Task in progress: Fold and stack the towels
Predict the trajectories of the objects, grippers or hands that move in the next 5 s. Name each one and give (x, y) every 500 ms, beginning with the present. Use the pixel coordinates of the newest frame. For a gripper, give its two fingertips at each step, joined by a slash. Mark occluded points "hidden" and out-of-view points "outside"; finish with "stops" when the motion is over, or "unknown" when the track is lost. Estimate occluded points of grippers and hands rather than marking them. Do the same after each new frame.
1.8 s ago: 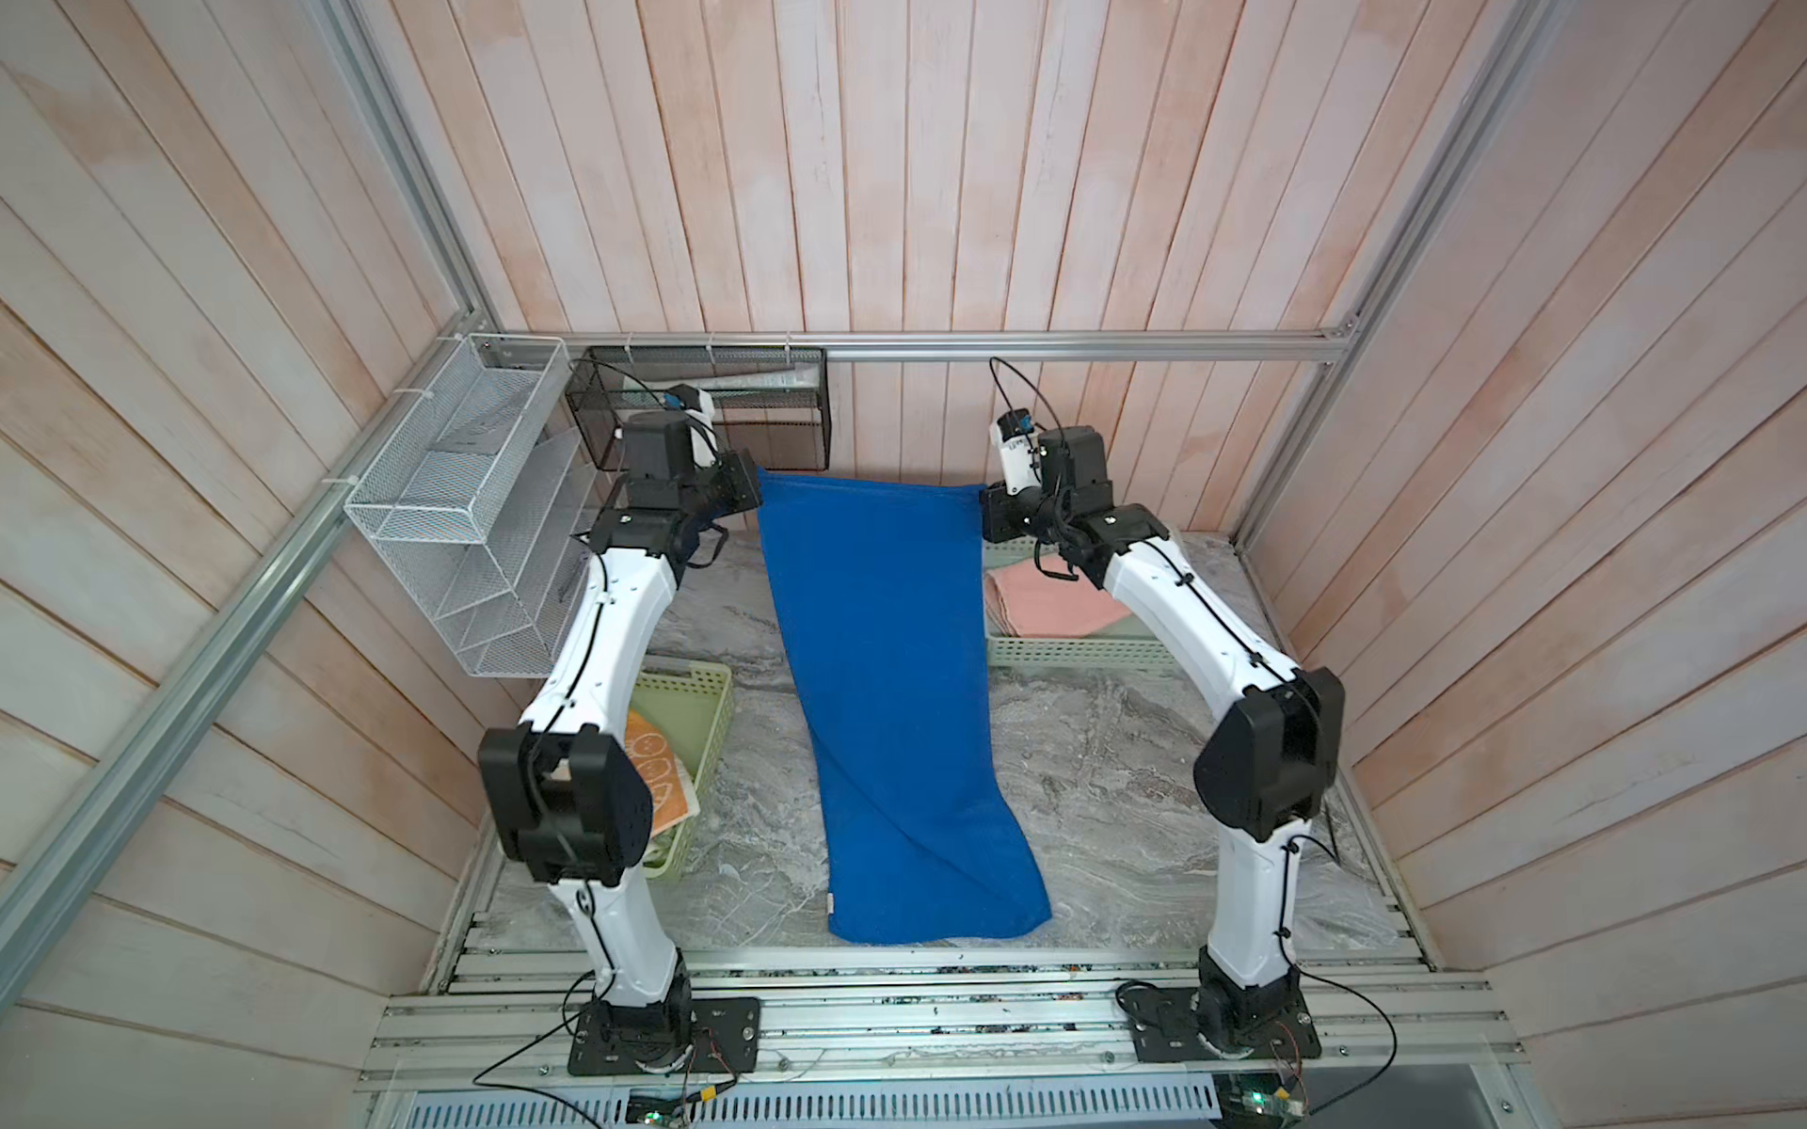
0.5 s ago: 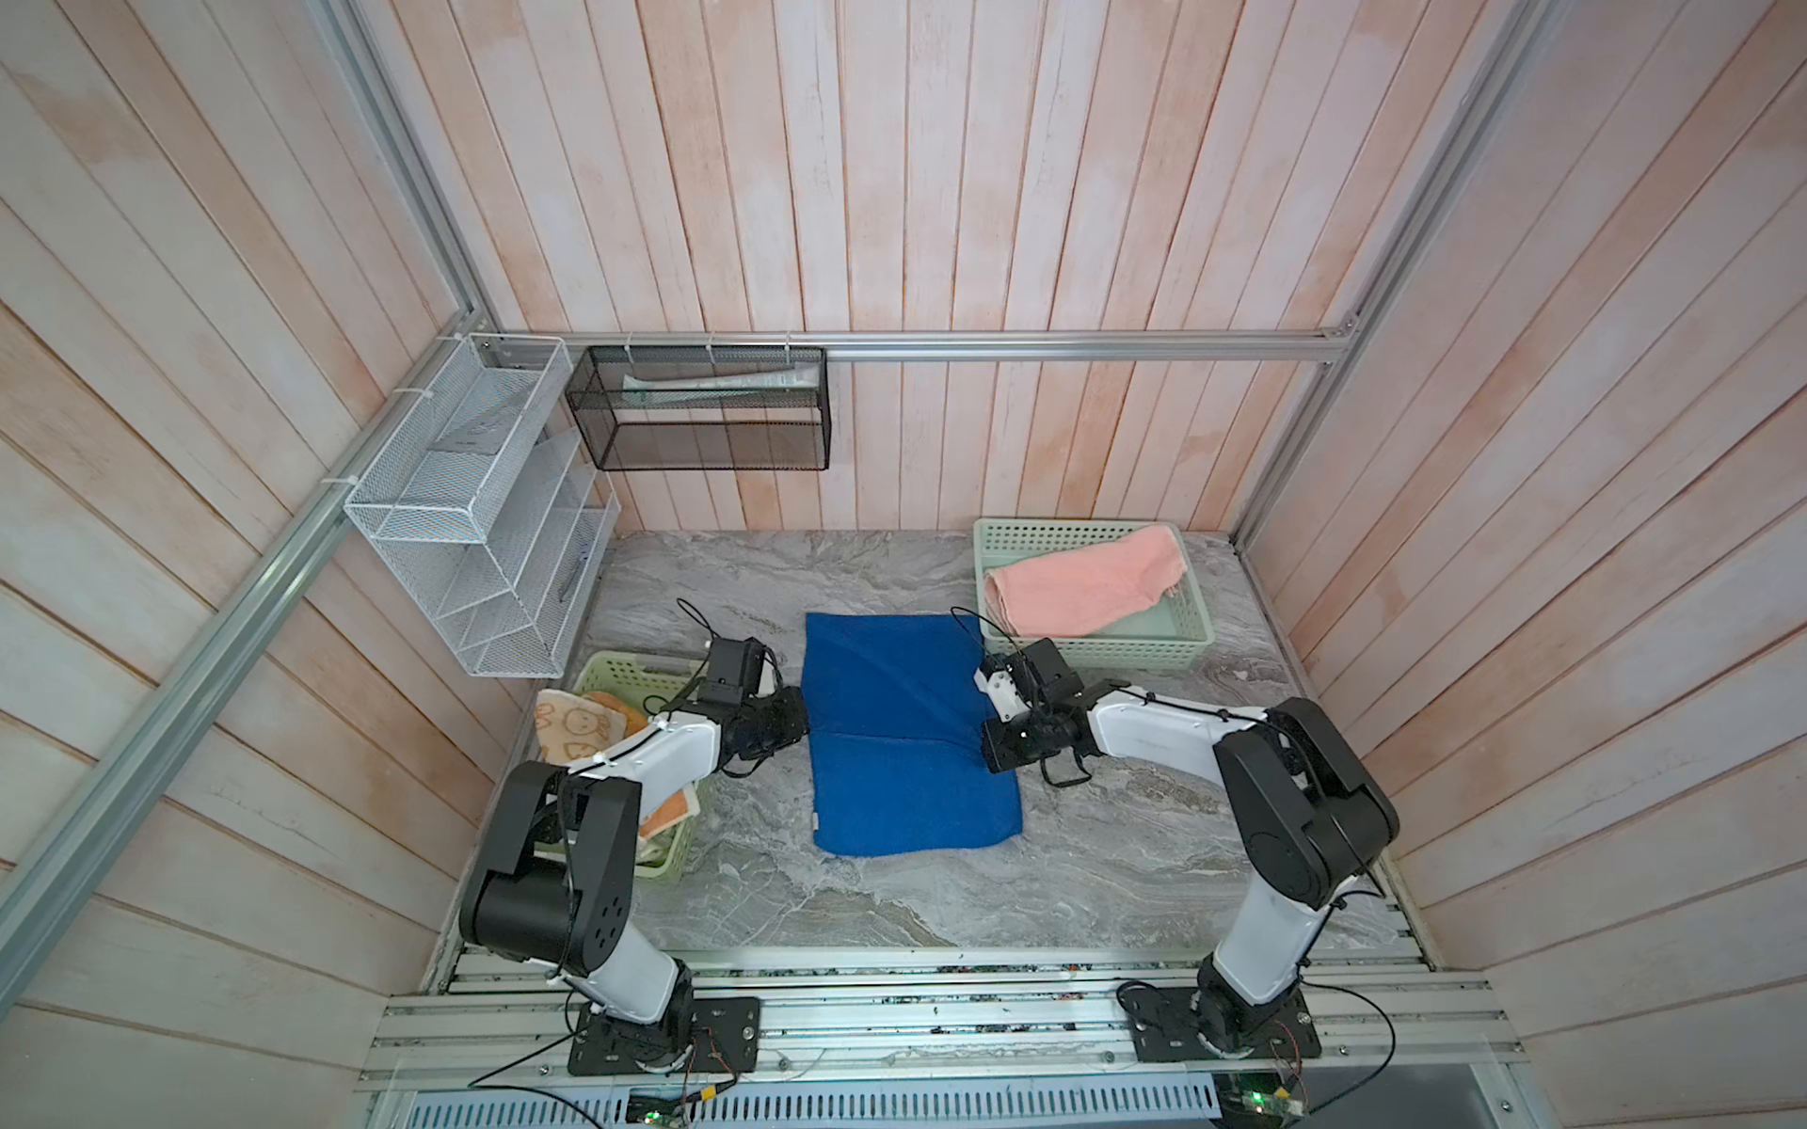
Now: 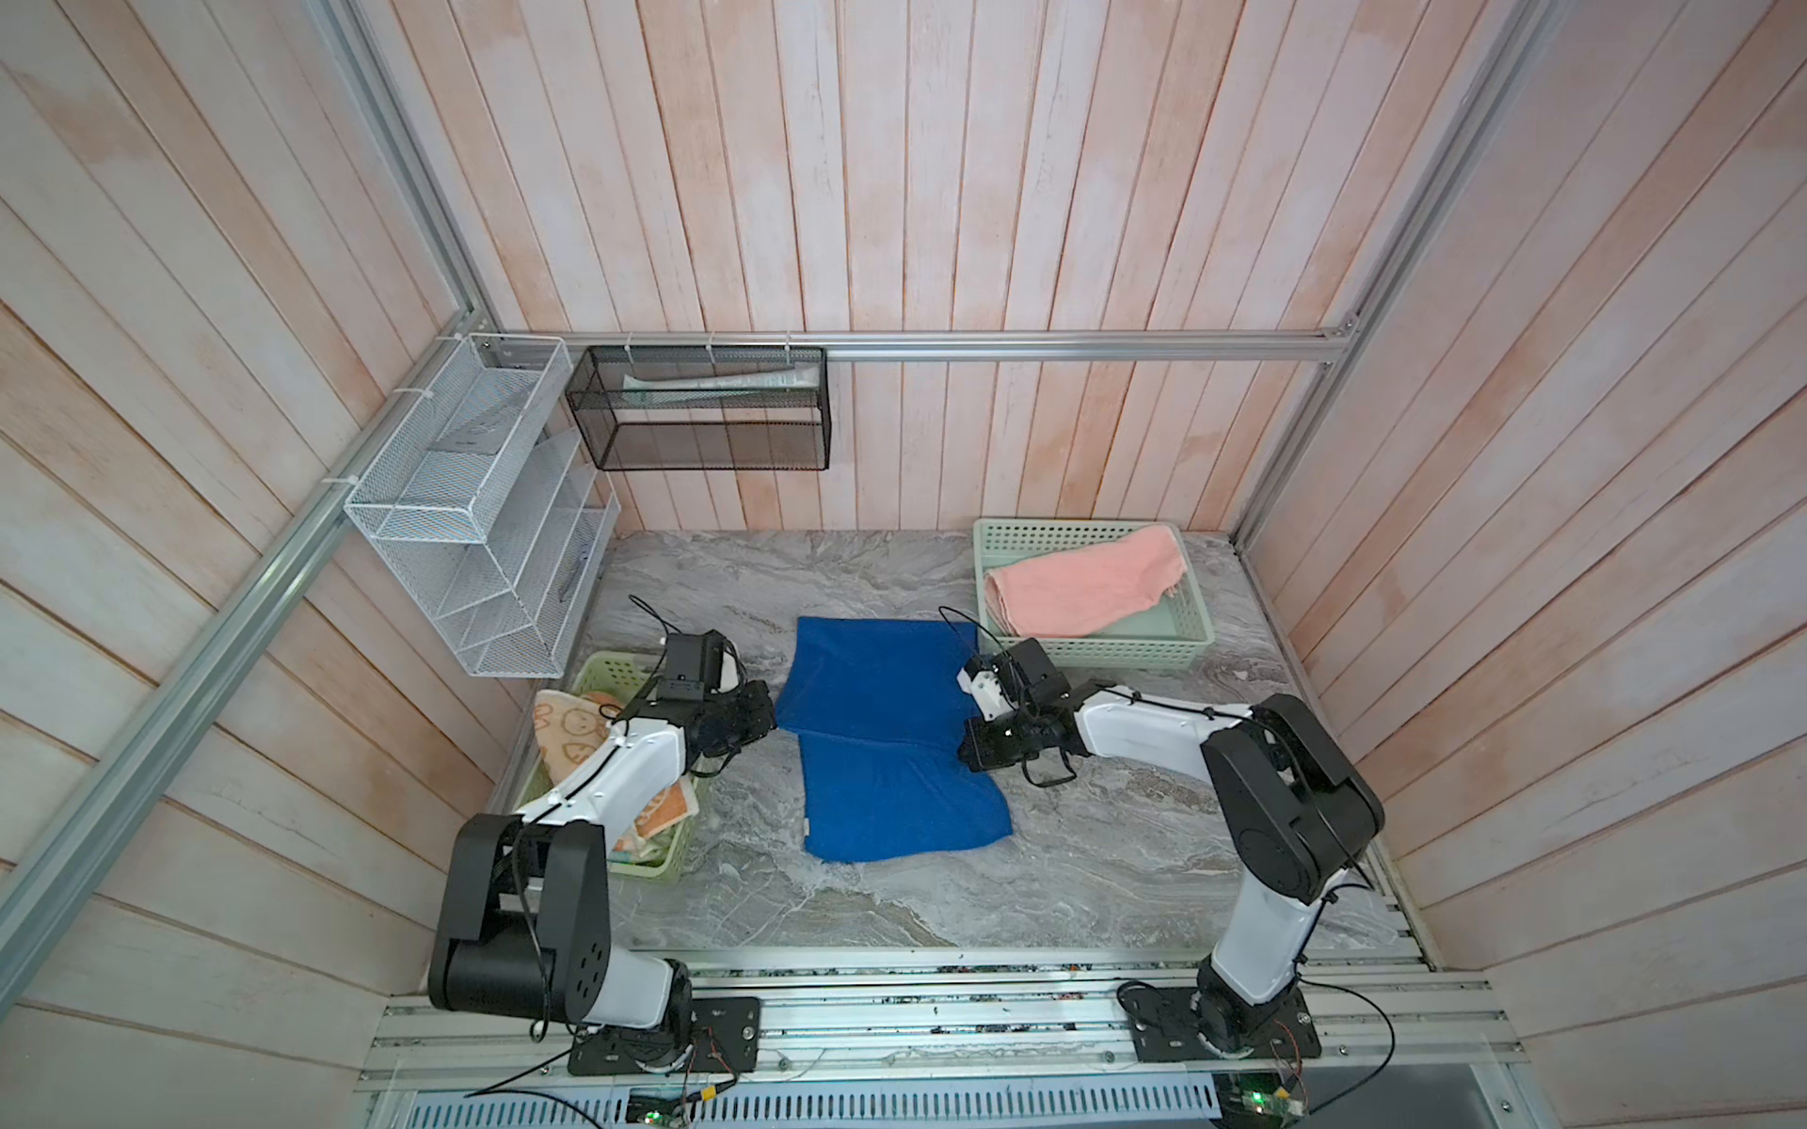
blue towel: (892, 737) (895, 742) (901, 759) (903, 765) (905, 774) (909, 785) (912, 793) (913, 804) (914, 823) stops
robot's left gripper: (771, 716)/(771, 716) (801, 771)/(801, 770) (804, 802)/(805, 802) (809, 762)/(809, 762) (805, 841)/(805, 841) (809, 838)/(809, 837) (794, 830)/(816, 817) (837, 842)/(851, 838) (826, 909)/(845, 905) (807, 938)/(829, 933) (823, 801)/(864, 790)
robot's right gripper: (959, 752)/(959, 752) (987, 739)/(987, 739) (994, 787)/(994, 787) (1005, 763)/(1005, 763) (1012, 831)/(1012, 831) (1020, 848)/(1020, 848) (1006, 822)/(1027, 822) (947, 865)/(959, 862) (946, 927)/(961, 921) (953, 945)/(969, 939) (996, 766)/(1017, 768)

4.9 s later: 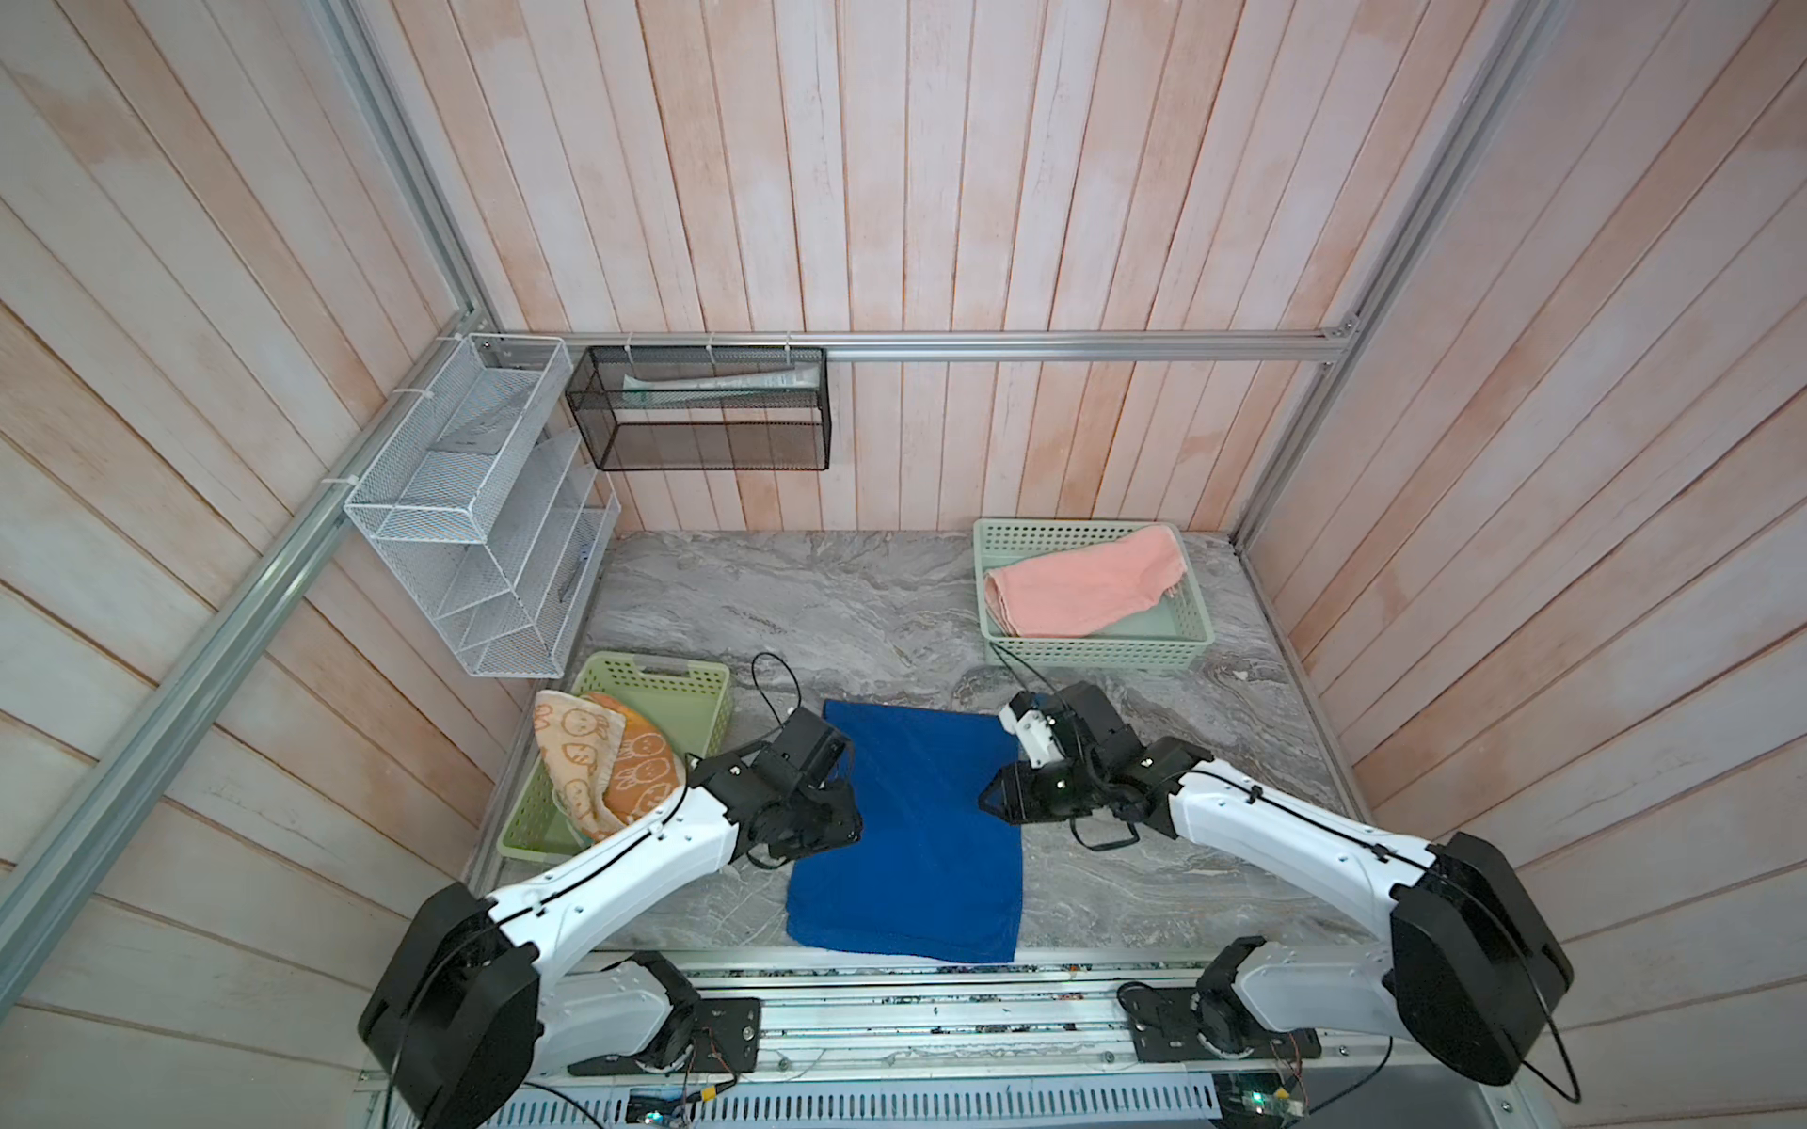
blue towel: (912, 833) (911, 832) (910, 830) (909, 807) (916, 755) (920, 768) (920, 773) stops
robot's left gripper: (827, 834)/(861, 824) (810, 719)/(847, 705) (830, 711)/(849, 703) (824, 686)/(824, 686) (821, 657)/(822, 657) (828, 716)/(828, 716) (827, 722)/(827, 722) (821, 774)/(821, 774) (793, 771)/(812, 767) (807, 801)/(826, 789) (825, 800)/(825, 800)
robot's right gripper: (979, 802)/(999, 801) (1004, 722)/(1027, 725) (1000, 719)/(1013, 720) (1010, 694)/(1010, 694) (1005, 633)/(1006, 633) (1014, 686)/(1015, 686) (1017, 696)/(1017, 696) (1020, 763)/(1021, 763) (1022, 780)/(1038, 777) (1007, 780)/(1026, 781) (1016, 777)/(1017, 777)

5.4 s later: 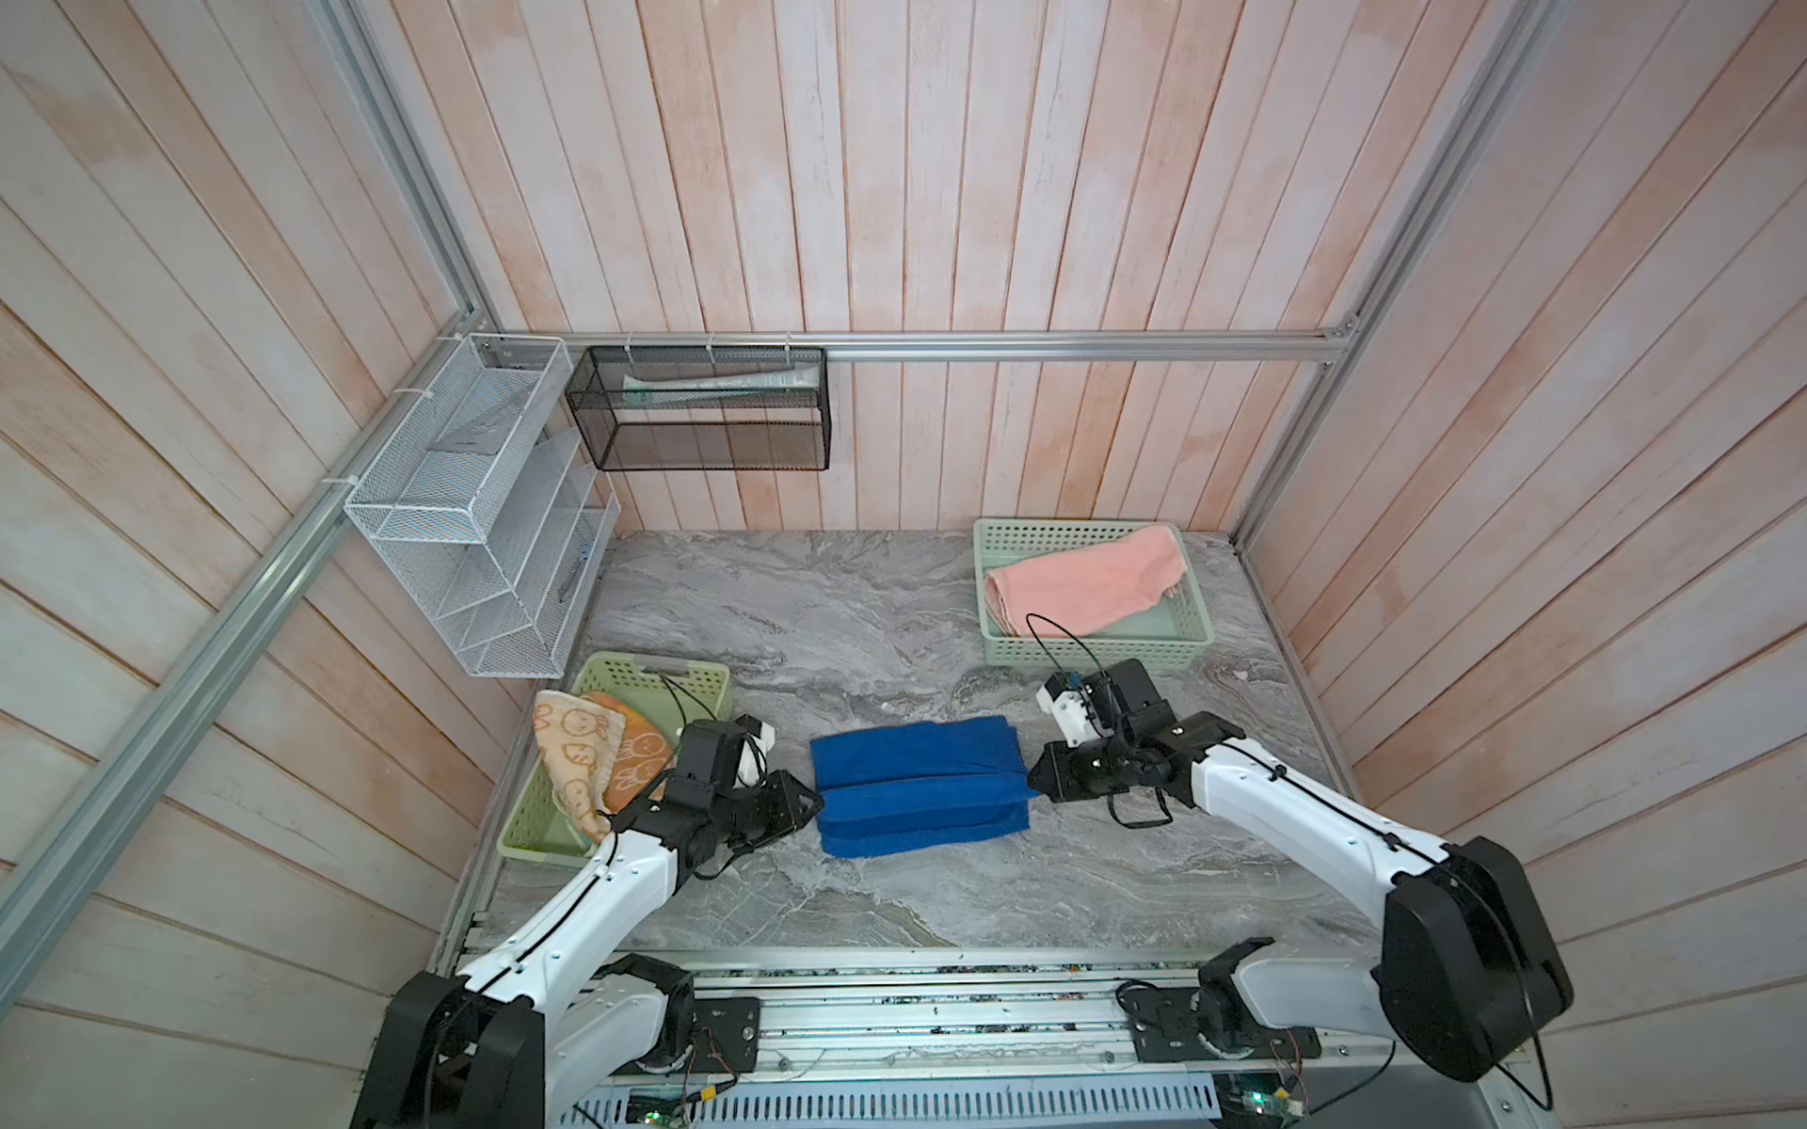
blue towel: (920, 785) (923, 787) (919, 792) (914, 799) (913, 802) (914, 802) (919, 785) (953, 686) (953, 664) (928, 685) (949, 651)
mint green basket: (1090, 596) (1090, 596) (1090, 596) (1090, 596) (1090, 596) (1090, 596) (1090, 596) (1090, 596) (1063, 628) (1022, 677) (1022, 677)
pink towel: (1087, 584) (1087, 584) (1087, 584) (1087, 584) (1087, 584) (1087, 584) (1087, 584) (1087, 584) (1060, 618) (1019, 669) (1019, 669)
robot's left gripper: (808, 810)/(822, 803) (805, 812)/(824, 802) (841, 838)/(865, 831) (839, 804)/(870, 798) (916, 801)/(942, 796) (958, 808)/(970, 805) (942, 793)/(942, 793) (867, 764)/(868, 764) (864, 784)/(864, 784) (856, 776)/(857, 776) (842, 776)/(842, 776)
robot's right gripper: (1027, 780)/(1034, 780) (1024, 775)/(1047, 775) (1000, 823)/(1008, 823) (1002, 778)/(1031, 781) (976, 771)/(1006, 778) (969, 774)/(993, 782) (954, 741)/(955, 741) (1005, 571)/(1007, 571) (976, 670)/(978, 670) (938, 613)/(939, 613) (986, 588)/(987, 589)

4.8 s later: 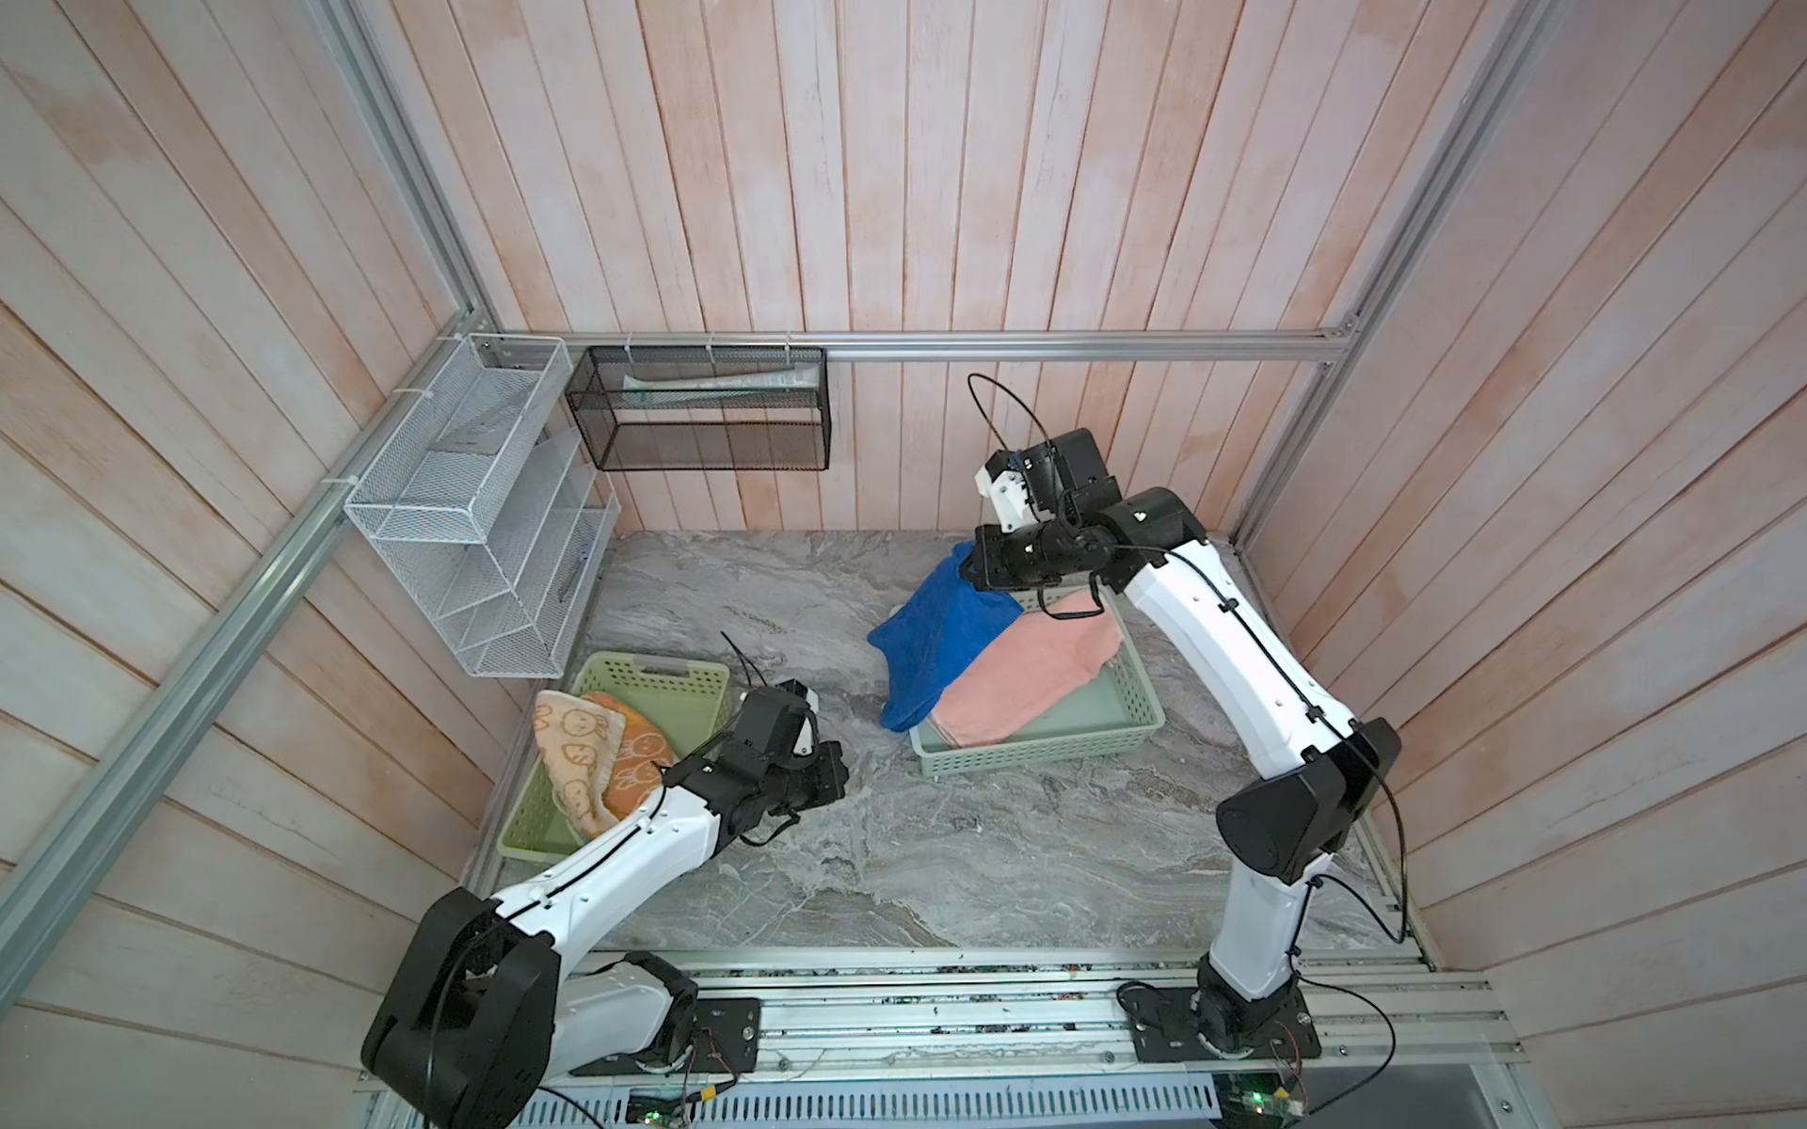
blue towel: (940, 632) (960, 669) (975, 670) (993, 676) (1004, 682) (1005, 683) (1005, 682) (1002, 663) (991, 590) stops
mint green basket: (1022, 677) (1022, 677) (1022, 677) (1022, 677) (1022, 677) (1022, 677) (1021, 672) (1016, 649) (1005, 576) stops
pink towel: (1019, 669) (1019, 669) (1019, 669) (1019, 669) (1019, 669) (1019, 669) (1019, 663) (1016, 644) (1005, 567) stops
orange patterned towel: (610, 765) (610, 765) (610, 765) (610, 765) (610, 765) (610, 765) (611, 768) (613, 768) (618, 754) (853, 601) (1005, 759)
robot's left gripper: (846, 775)/(846, 775) (841, 779)/(842, 779) (842, 787)/(842, 787) (842, 788)/(842, 788) (841, 785)/(842, 784) (719, 692)/(764, 679) (594, 777)/(651, 736) (659, 783)/(660, 782) (640, 693)/(641, 693) (859, 531)/(860, 531) (782, 703)/(809, 691)
robot's right gripper: (959, 576)/(961, 576) (1014, 627)/(1016, 628) (1045, 626)/(1047, 626) (1050, 628)/(1052, 628) (1067, 637)/(1076, 637) (1030, 630)/(1064, 624) (946, 865)/(968, 851) (1005, 735)/(1026, 732) (1019, 634)/(1039, 632) (1037, 617)/(1059, 614) (1070, 662)/(1094, 661)

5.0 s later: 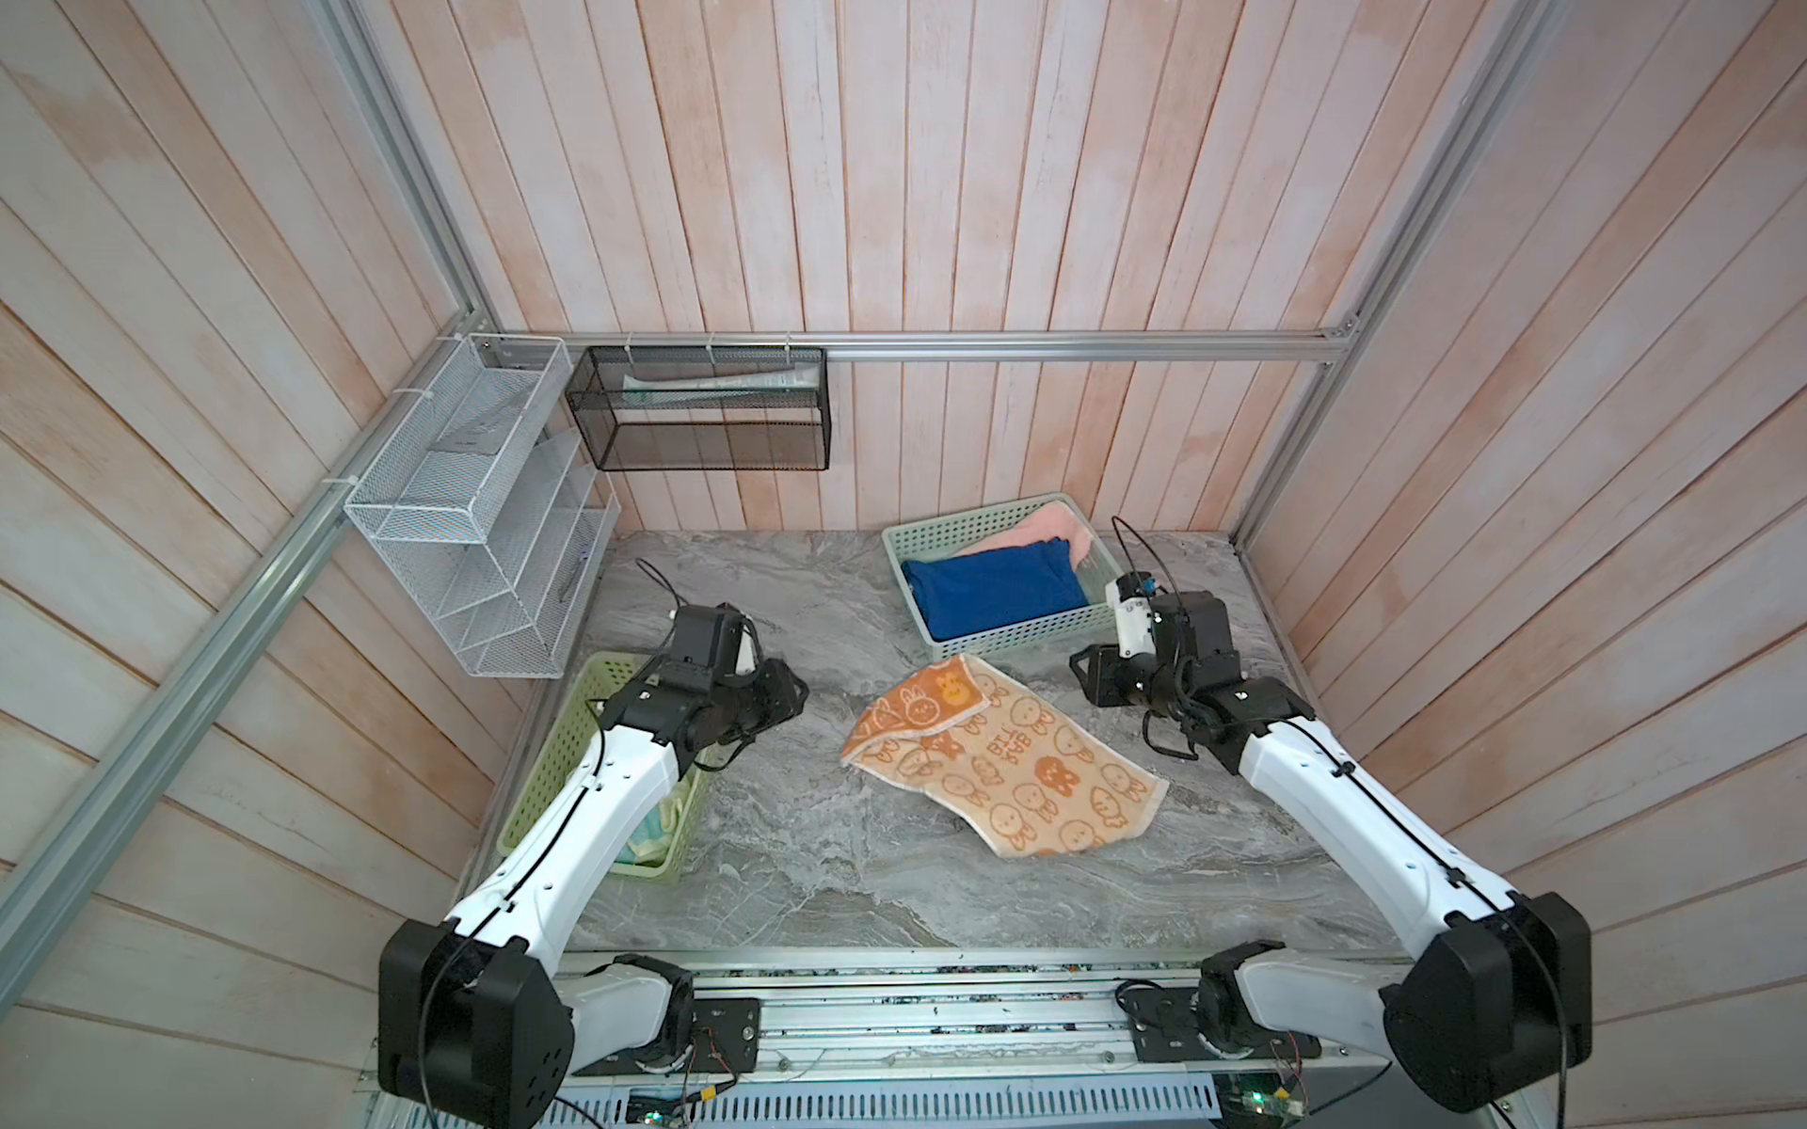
blue towel: (994, 590) (994, 590) (994, 590) (994, 590) (994, 590) (1007, 585) (1026, 579) stops
mint green basket: (1005, 576) (1005, 576) (1005, 576) (1005, 576) (1005, 576) (1020, 572) (1040, 568) stops
pink towel: (1005, 567) (1005, 567) (1005, 567) (1005, 567) (1005, 567) (1020, 564) (1040, 560) stops
robot's left gripper: (782, 703)/(809, 691) (823, 752)/(854, 742) (851, 747)/(860, 744) (861, 739)/(862, 738) (863, 705)/(863, 704) (922, 629)/(923, 629) (949, 613)/(950, 612) (902, 657)/(903, 657) (877, 691)/(877, 691) (876, 724)/(877, 724) (876, 728)/(876, 727)
robot's right gripper: (1070, 662)/(1094, 661) (1035, 764)/(1057, 764) (991, 714)/(1013, 715) (970, 692)/(982, 693) (968, 668)/(968, 668) (984, 681)/(1005, 683) (993, 685)/(1016, 688) (973, 708)/(974, 708) (966, 668)/(980, 670) (960, 719)/(980, 723) (953, 699)/(972, 704)

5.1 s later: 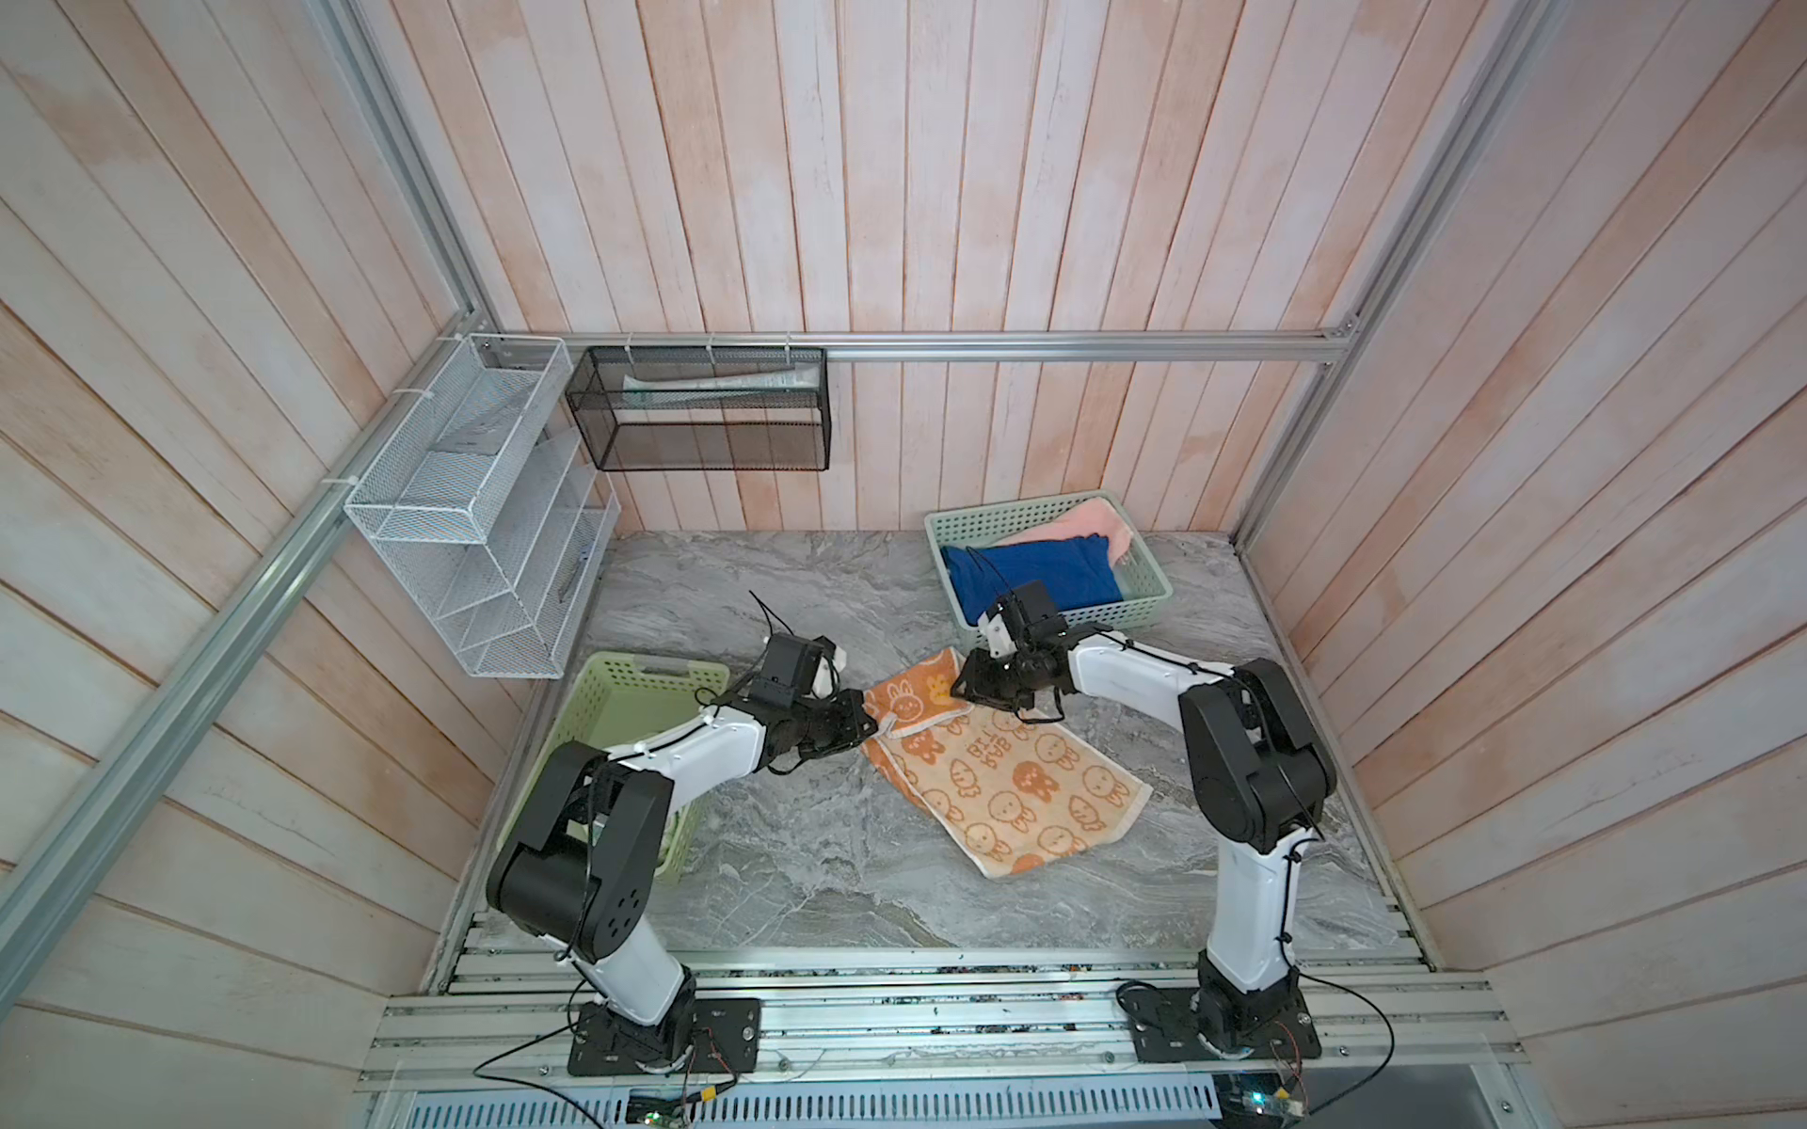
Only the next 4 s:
orange patterned towel: (1005, 771) (1005, 771) (1005, 771) (999, 773) (974, 749) (922, 684) (867, 636) (873, 706) (885, 730)
robot's left gripper: (875, 728)/(876, 728) (875, 729)/(876, 728) (875, 730)/(876, 729) (874, 728)/(874, 728) (835, 694)/(835, 693) (807, 590)/(808, 590) (752, 531)/(753, 532) (771, 566)/(772, 566) (797, 601)/(798, 601)
robot's right gripper: (951, 690)/(970, 695) (951, 688)/(970, 692) (949, 704)/(967, 708) (948, 706)/(949, 706) (945, 642)/(945, 642) (985, 561)/(985, 561) (1029, 581)/(1029, 581) (998, 551)/(998, 551) (971, 594)/(971, 594)

